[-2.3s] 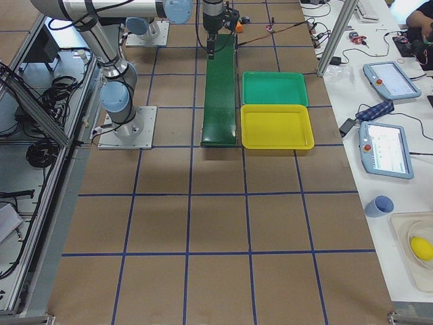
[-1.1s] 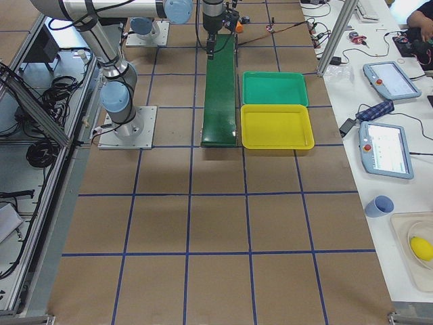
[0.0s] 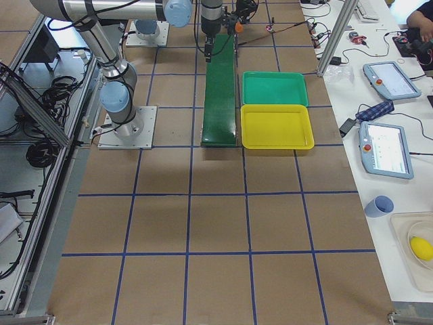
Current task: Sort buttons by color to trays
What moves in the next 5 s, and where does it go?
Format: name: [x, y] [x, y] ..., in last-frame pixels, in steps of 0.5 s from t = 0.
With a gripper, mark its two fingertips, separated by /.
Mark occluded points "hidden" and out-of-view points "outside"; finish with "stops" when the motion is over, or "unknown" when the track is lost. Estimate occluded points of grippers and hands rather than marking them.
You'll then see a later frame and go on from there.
plain orange cylinder: [238, 27] [238, 28] [238, 28] [237, 30] [228, 34] [222, 38] [222, 41] [221, 44] [221, 46] [221, 49] [221, 51]
robot's left gripper: [243, 25]/[234, 29] [239, 28]/[233, 30] [242, 22]/[237, 25] [239, 30]/[232, 32] [229, 37]/[221, 38] [225, 39]/[217, 40] [232, 27]/[218, 31] outside/[221, 3] outside outside outside

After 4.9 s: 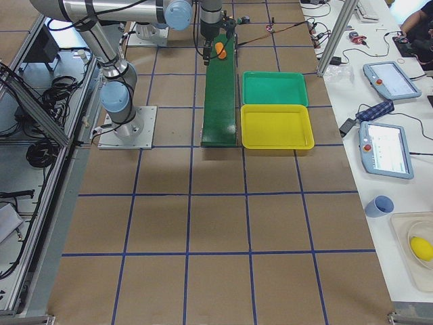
plain orange cylinder: [221, 50] [221, 52] [221, 55] [221, 57] [221, 60] [220, 62] [220, 64] [220, 67] [220, 69] [220, 72] [220, 74]
orange cylinder with white print: hidden hidden hidden hidden hidden hidden hidden hidden [236, 10] [231, 20] [225, 30]
robot's left gripper: outside outside outside outside outside outside outside outside [237, 11]/[232, 14] [230, 25]/[223, 27] [224, 39]/[216, 39]

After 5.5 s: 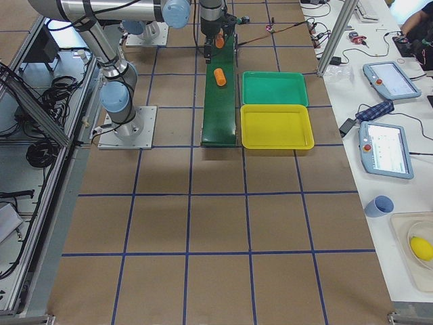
plain orange cylinder: [220, 77] [220, 80] [220, 83] [220, 86] [220, 88] [220, 91] [220, 93] [219, 97] [219, 100] [220, 103] [220, 105]
orange cylinder with white print: [219, 40] [220, 43] [222, 46] [221, 49] [221, 51] [221, 53] [221, 55] [221, 58] [221, 60] [221, 63] [221, 65]
green push button: hidden hidden [227, 26] [227, 26] hidden hidden hidden hidden hidden hidden [220, 37]
robot's left gripper: [224, 41]/[215, 42] [228, 38]/[214, 39] [233, 26]/[218, 29] [227, 17]/[213, 19] [219, 20]/[207, 20] [215, 26]/[203, 27] [213, 29]/[201, 30] [211, 28]/[205, 29] [218, 22]/[213, 24] [223, 26]/[222, 29] [219, 36]/[220, 39]
robot's right gripper: [212, 50]/[209, 63] [209, 44]/[205, 57] [201, 40]/[197, 53] [198, 39]/[194, 53] [197, 42]/[193, 55] [203, 44]/[200, 57] [205, 45]/[202, 59] [208, 39]/[205, 53] stops

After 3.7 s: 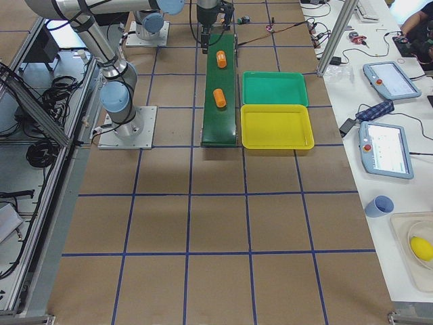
plain orange cylinder: [219, 98] [219, 101] [220, 104] [220, 107] [220, 110] [220, 113] [220, 116] [220, 119] [220, 122] [220, 125] [220, 129]
orange cylinder with white print: [221, 59] [221, 61] [221, 64] [221, 66] [221, 69] [221, 71] [221, 74] [221, 76] [221, 79] [221, 82] [221, 84]
green push button: hidden hidden hidden [220, 38] [219, 41] [219, 44] [219, 46] [219, 48] [219, 51] [219, 54] [219, 56]
robot's left gripper: [213, 26]/[208, 27] [222, 21]/[219, 24] [222, 31]/[222, 34] [218, 39]/[219, 42] [220, 35]/[223, 41] [227, 22]/[230, 28] [230, 20]/[227, 25] [229, 22]/[219, 26] [230, 22]/[219, 25] [231, 26]/[220, 29] [232, 27]/[228, 29]

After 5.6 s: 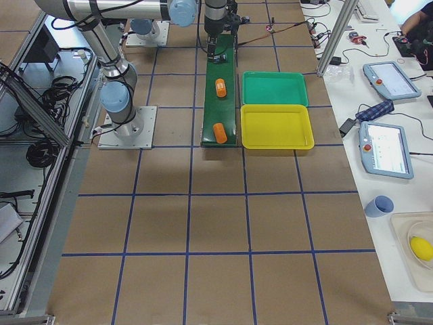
plain orange cylinder: [220, 133] [223, 146] [227, 159] [229, 168] stops
orange cylinder with white print: [221, 87] [221, 90] [221, 93] [220, 96] [220, 99] [220, 102] [220, 105] [220, 108] [220, 110] [220, 114] [220, 117]
green push button: [219, 59] [219, 61] [219, 63] [219, 65] [219, 68] [219, 70] [219, 73] [219, 75] [219, 78] [219, 81] [220, 82]
robot's left gripper: [231, 29]/[225, 31] [226, 37]/[220, 39] [229, 37]/[218, 40] [242, 17]/[229, 22] [243, 13]/[239, 19] [244, 11]/[247, 19] [245, 16]/[249, 23] [244, 22]/[246, 25] [245, 17]/[246, 20] [233, 21]/[233, 24] [224, 32]/[224, 35]
robot's right gripper: [213, 48]/[211, 62] [213, 48]/[211, 61] [214, 48]/[211, 62] [214, 50]/[212, 63] [216, 53]/[214, 67] [220, 59]/[217, 72] [222, 63]/[219, 76] [221, 66]/[219, 78] [218, 68]/[216, 80] [218, 71]/[216, 83] [218, 76]/[216, 87]

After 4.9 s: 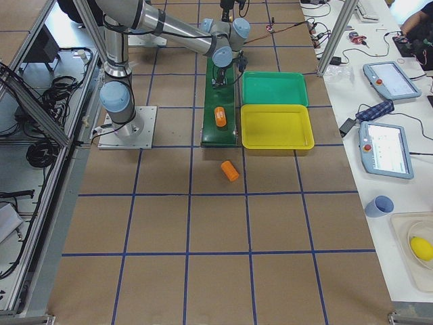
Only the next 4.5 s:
orange cylinder with white print: [220, 116] [220, 120] [220, 123] [220, 126] [220, 130] [220, 133] [220, 137] [217, 157] [210, 171] [199, 173]
green push button: [219, 83] [225, 81] [230, 79] [239, 84] [249, 91] [258, 98] stops
yellow push button: hidden hidden [221, 64] [221, 66] [221, 68] [221, 71] [221, 73] [221, 76] [221, 80] [221, 83]
robot's left gripper: [224, 30]/[224, 33] [224, 36]/[224, 41] [233, 18]/[233, 25] [239, 7]/[237, 14] [237, 13]/[234, 19] [232, 17]/[230, 24] [232, 20]/[230, 25] [235, 18]/[233, 20] [235, 22]/[231, 24] [226, 37]/[220, 38]
robot's right gripper: [218, 75]/[216, 86] [219, 81]/[218, 86] [227, 79]/[226, 84] [248, 80]/[247, 85] [257, 89]/[257, 94] [258, 93]/[259, 100] [259, 84]/[257, 96] [244, 78]/[235, 89] [230, 79]/[218, 88] [227, 81]/[214, 89]

